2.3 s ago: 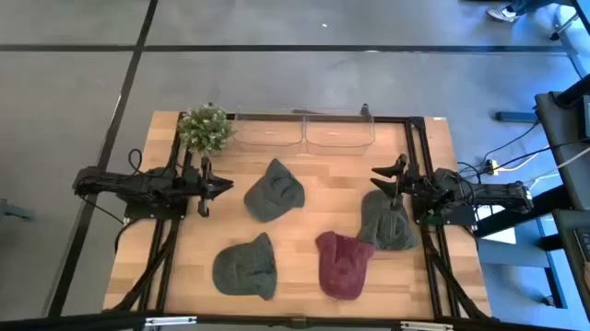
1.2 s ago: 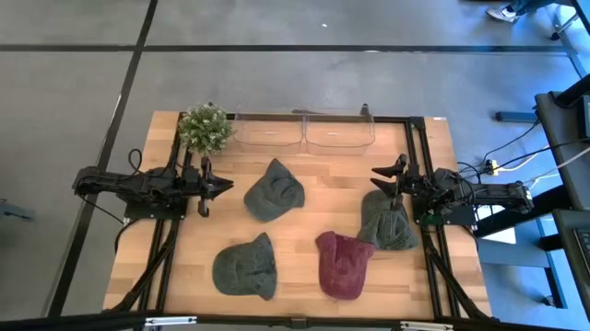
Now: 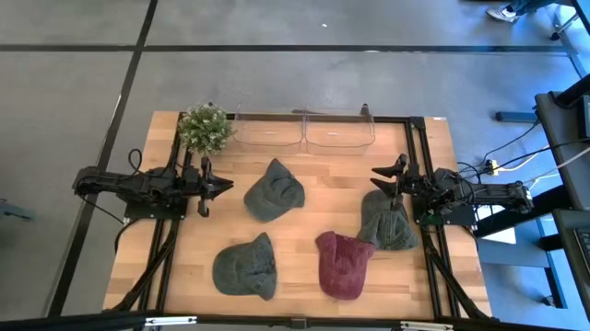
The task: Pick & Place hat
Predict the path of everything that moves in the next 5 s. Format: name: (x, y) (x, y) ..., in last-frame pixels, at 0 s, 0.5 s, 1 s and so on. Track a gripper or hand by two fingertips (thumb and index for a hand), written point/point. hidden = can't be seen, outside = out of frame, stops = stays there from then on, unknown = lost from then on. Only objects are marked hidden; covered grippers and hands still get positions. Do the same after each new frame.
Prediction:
robot's left gripper: (234, 183)/(234, 186) (234, 183)/(234, 186) (234, 181)/(234, 183) (231, 175)/(231, 177) (230, 171)/(230, 173) (228, 164)/(229, 171) (223, 159)/(222, 169) (221, 152)/(220, 164) (262, 152)/(263, 165) (299, 161)/(296, 171) (301, 164)/(298, 174)
robot's right gripper: (371, 178)/(372, 170) (373, 173)/(373, 168) (390, 153)/(389, 148) (389, 153)/(388, 147) (387, 146)/(390, 141) (389, 144)/(392, 140) (389, 144)/(392, 140) (388, 145)/(391, 141) (388, 145)/(391, 141) (384, 148)/(389, 144) (383, 148)/(389, 144)

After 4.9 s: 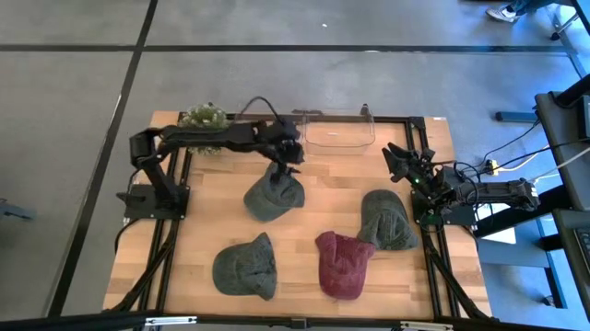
dark green cap: (274, 191) (273, 195) (273, 198) (272, 201) (278, 187) (286, 148) (294, 123) (302, 114) (293, 104) (291, 108) (288, 113)
human hand: outside outside outside outside outside outside outside (237, 328)/(234, 319) (264, 310)/(254, 302) (266, 314)/(256, 308) (268, 319)/(257, 315)
robot's left gripper: (304, 162)/(301, 172) (295, 174)/(292, 182) (291, 181)/(288, 189) (289, 187)/(288, 190) (289, 168)/(289, 169) (290, 132)/(290, 133) (282, 87)/(282, 89) (296, 97)/(295, 98) (296, 99)/(295, 100) (299, 107)/(298, 108) (298, 107)/(297, 108)

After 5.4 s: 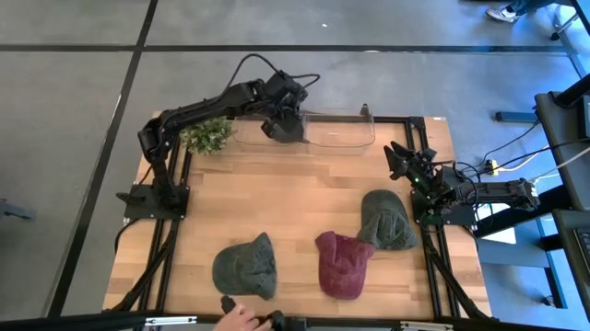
human hand: (270, 323)/(258, 320) (271, 317)/(260, 314) (268, 303)/(261, 297) (268, 296)/(259, 291) (268, 298)/(259, 292) (267, 302)/(261, 296) (265, 305)/(263, 299) outside outside outside outside
robot's left gripper: (299, 115)/(299, 116) (299, 113)/(298, 114) (298, 105)/(297, 107) (300, 104)/(299, 106) (300, 101)/(298, 104) (301, 98)/(296, 105) (302, 100)/(297, 107) (294, 113)/(289, 120) (291, 142)/(287, 152) (291, 187)/(286, 197) (288, 238)/(284, 248)

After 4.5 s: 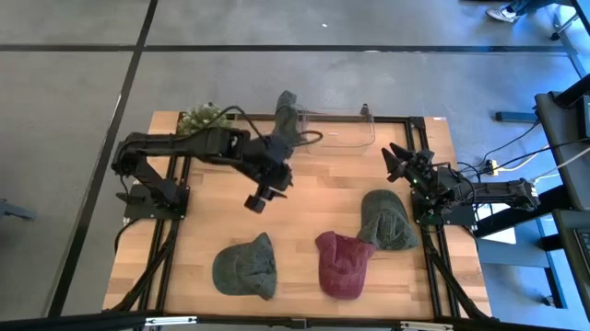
dark green cap: (246, 268) (246, 268) (246, 268) (247, 268) (247, 268) (248, 268) (252, 242) (259, 200) (266, 158) (269, 132) (268, 119)
robot's left gripper: (291, 187)/(286, 197) (288, 238)/(284, 248) (280, 260)/(279, 270) (274, 256)/(274, 266) (273, 254)/(273, 264) (274, 257)/(274, 264) (274, 258)/(274, 261) (283, 227)/(284, 229) (274, 152)/(274, 155) (267, 100)/(267, 102) (269, 94)/(269, 96)
robot's right gripper: (383, 148)/(390, 144) (379, 153)/(387, 149) (376, 157)/(384, 152) (375, 158)/(383, 152) (375, 158)/(383, 152) (375, 158)/(383, 152) (375, 158)/(383, 152) (374, 159)/(382, 153) (375, 159)/(382, 153) (375, 158)/(383, 152) (378, 154)/(386, 150)

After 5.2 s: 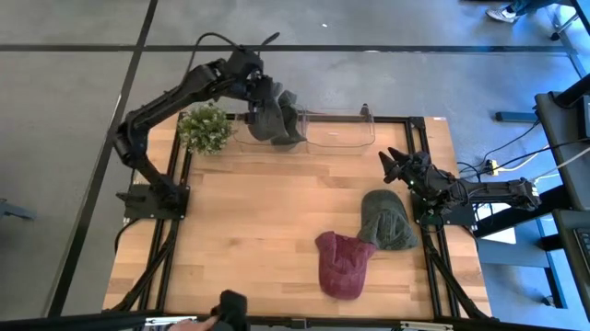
dark green cap: (267, 113) (273, 118) (276, 120) stops
human hand: (216, 319)/(195, 321) (243, 314)/(234, 310) (249, 312)/(242, 307) (250, 312)/(242, 306) outside outside outside outside outside outside outside
robot's left gripper: (272, 96)/(272, 99) (282, 108)/(282, 110) (285, 106)/(285, 111) (285, 101)/(284, 111) (285, 96)/(284, 108) (293, 97)/(293, 110) (309, 142)/(306, 154) (323, 144)/(320, 157) (308, 129)/(309, 142) (294, 138)/(297, 152) (292, 168)/(293, 183)
robot's right gripper: (380, 152)/(389, 148) (380, 152)/(389, 148) (380, 152)/(389, 148) (380, 152)/(389, 148) (380, 152)/(389, 149) (380, 152)/(389, 149) (380, 153)/(388, 149) (379, 156)/(384, 146) (363, 162)/(367, 145) (348, 215)/(342, 198) (355, 237)/(340, 228)

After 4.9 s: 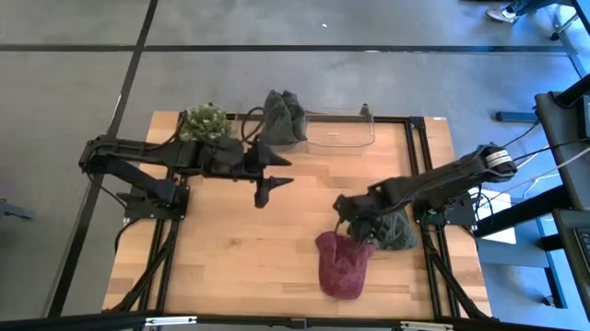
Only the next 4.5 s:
maroon cap: (344, 264) (344, 264) (342, 262) (341, 260) (339, 260) (333, 260) (327, 260) (329, 260) (331, 260) (319, 246)
robot's right gripper: (356, 234)/(342, 224) (356, 245)/(340, 237) (350, 236)/(336, 229) (350, 240)/(335, 236) (352, 243)/(336, 239) (341, 243)/(327, 235) (338, 242)/(324, 237) (343, 246)/(333, 240) (340, 243)/(337, 241) (329, 229)/(329, 228)

